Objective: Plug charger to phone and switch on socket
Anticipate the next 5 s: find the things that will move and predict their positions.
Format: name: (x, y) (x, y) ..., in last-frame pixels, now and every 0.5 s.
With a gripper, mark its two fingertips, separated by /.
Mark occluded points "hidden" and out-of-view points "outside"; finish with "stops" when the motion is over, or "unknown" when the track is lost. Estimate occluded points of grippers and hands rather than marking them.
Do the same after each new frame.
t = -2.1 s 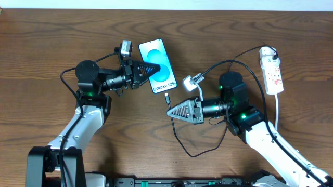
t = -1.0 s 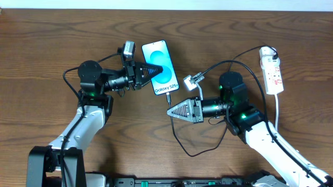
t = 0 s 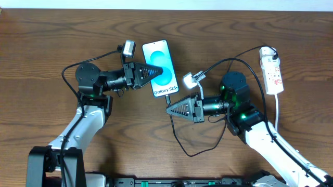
robot's right gripper: (167, 110)/(167, 110) (167, 109)/(167, 108) (167, 112)/(168, 106) (182, 99)/(182, 84) (188, 85)/(199, 84) (170, 102)/(181, 97) (165, 106)/(176, 102) (164, 104)/(166, 103) stops

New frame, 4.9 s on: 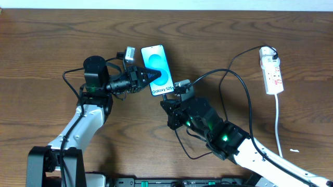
blue-screen smartphone: (157, 70) (163, 74) (168, 80) (169, 89) stops
black charging cable: (225, 110) (225, 111) (228, 112) stops
robot's left gripper: (161, 74)/(161, 73) (165, 77)/(165, 76) (178, 86)/(178, 85) (170, 92)/(171, 92) (169, 93)/(169, 93) (166, 96)/(168, 94) (164, 95)/(170, 93) (161, 95)/(170, 92) (157, 92)/(168, 91) (146, 91)/(161, 89) (110, 63)/(130, 60)
robot's right gripper: (163, 102)/(163, 102) (168, 115)/(185, 108) (209, 112)/(234, 106) (210, 111)/(235, 108) (212, 113)/(237, 110) (215, 110)/(241, 109) (216, 96)/(241, 101) (208, 91)/(232, 98) (207, 92)/(231, 100) (208, 94)/(232, 103) (226, 100)/(226, 100)

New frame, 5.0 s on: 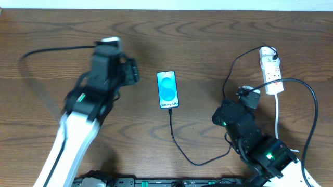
robot's left gripper: (110, 63)/(130, 60) (62, 96)/(96, 88) (60, 110)/(94, 102) (60, 110)/(94, 102) (53, 118)/(88, 109) (40, 134)/(75, 126) (38, 136)/(73, 128) (38, 136)/(73, 128) (38, 136)/(73, 128) (37, 137)/(72, 129) (18, 167)/(52, 155)
robot's right gripper: (226, 100)/(226, 100) (257, 97)/(257, 97) (281, 95)/(281, 95) (278, 87)/(278, 87) (282, 83)/(282, 83) (281, 68)/(281, 68) (279, 70)/(279, 70) (281, 66)/(281, 66) (279, 68)/(279, 68) (282, 74)/(282, 74) outside

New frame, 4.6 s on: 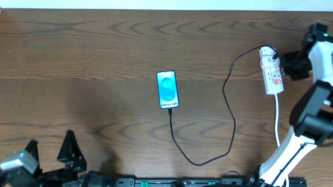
robot's left gripper: (34, 140)/(69, 131) (19, 167)/(53, 155) (36, 181)/(69, 168) (37, 183)/(70, 169) (37, 183)/(70, 169) (37, 183)/(70, 169) (38, 180)/(71, 169) (37, 184)/(69, 170) stops
robot's right gripper: (289, 73)/(289, 73) outside outside outside outside outside outside outside outside outside outside

